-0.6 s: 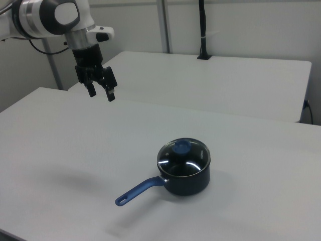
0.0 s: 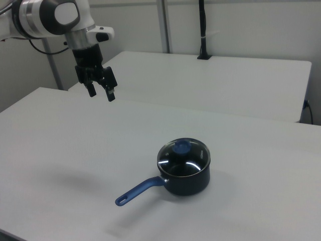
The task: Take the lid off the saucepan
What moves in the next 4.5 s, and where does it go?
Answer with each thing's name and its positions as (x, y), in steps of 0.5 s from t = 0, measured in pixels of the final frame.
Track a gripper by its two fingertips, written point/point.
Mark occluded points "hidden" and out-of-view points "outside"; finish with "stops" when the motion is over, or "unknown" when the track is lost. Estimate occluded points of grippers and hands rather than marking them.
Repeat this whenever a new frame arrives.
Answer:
glass lid with blue knob: (184, 157) (184, 157) (184, 157) (184, 157) (182, 157) (164, 155) (124, 154) (99, 155) (96, 161) (93, 166)
robot gripper: (93, 96)/(112, 100) (119, 108)/(141, 113) (145, 121)/(170, 125) (161, 136)/(186, 142) (171, 146)/(192, 150) (156, 146)/(173, 149) (118, 147)/(133, 149) (91, 141)/(106, 143) (84, 126)/(101, 130) (77, 111)/(97, 116)

